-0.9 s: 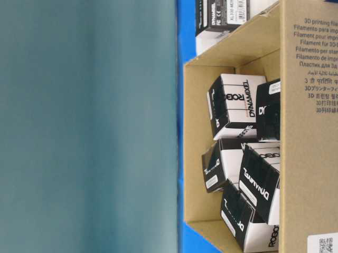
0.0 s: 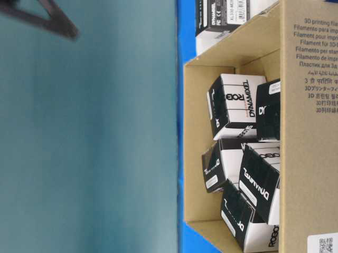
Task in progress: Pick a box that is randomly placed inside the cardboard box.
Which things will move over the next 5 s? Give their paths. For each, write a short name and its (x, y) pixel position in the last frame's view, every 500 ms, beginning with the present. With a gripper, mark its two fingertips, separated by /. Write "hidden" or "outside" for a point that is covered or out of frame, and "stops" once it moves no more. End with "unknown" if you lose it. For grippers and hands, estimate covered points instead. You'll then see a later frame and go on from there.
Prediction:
black and white Dynamixel box: (228, 164) (228, 164) (228, 164) (228, 164) (228, 164) (228, 165) (228, 164) (216, 166) (146, 139) (69, 71) hidden
black robot gripper: (77, 33)/(74, 37) (101, 110)/(99, 113) (136, 153)/(134, 157) (173, 160)/(167, 168) (205, 157)/(194, 174) (228, 158)/(212, 178) (242, 153)/(221, 174) (229, 161)/(209, 181) (153, 138)/(137, 158) (73, 68)/(62, 91) outside

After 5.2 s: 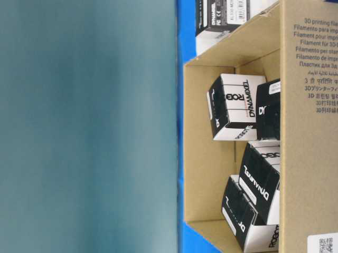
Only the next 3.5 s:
black robot gripper: outside outside outside outside outside (80, 1)/(77, 3) (72, 2)/(69, 5) (63, 5)/(58, 8)

